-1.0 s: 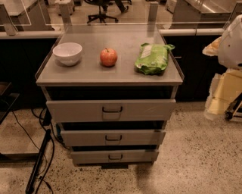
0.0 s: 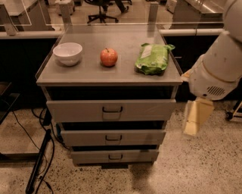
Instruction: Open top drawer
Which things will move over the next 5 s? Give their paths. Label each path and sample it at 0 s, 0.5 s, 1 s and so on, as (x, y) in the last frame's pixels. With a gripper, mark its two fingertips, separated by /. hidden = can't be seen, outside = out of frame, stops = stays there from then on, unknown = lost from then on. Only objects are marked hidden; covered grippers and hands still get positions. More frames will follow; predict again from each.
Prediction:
robot gripper with yellow fingers: (189, 135)/(181, 78) (180, 143)/(170, 89) (170, 153)/(162, 101) (160, 156)/(155, 106) (152, 155)/(152, 108) (145, 147)/(149, 104) (141, 141)/(145, 100) (140, 137)/(144, 98) (138, 132)/(143, 96) (137, 131)/(142, 96) (136, 131)/(141, 97)

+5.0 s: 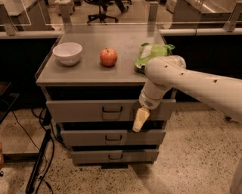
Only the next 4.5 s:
gray drawer with black handle: (111, 107) (111, 108) (111, 109) (111, 116) (111, 119) (111, 119) (111, 120) (111, 123) (111, 126) (111, 129)
robot gripper with yellow fingers: (136, 131)/(141, 97) (135, 134)/(140, 101) (136, 136)/(140, 102) (143, 148)/(146, 112) (145, 153)/(147, 115) (143, 147)/(147, 110) (145, 151)/(148, 114) (149, 160)/(151, 121) (155, 167)/(156, 127) (160, 174)/(161, 132)

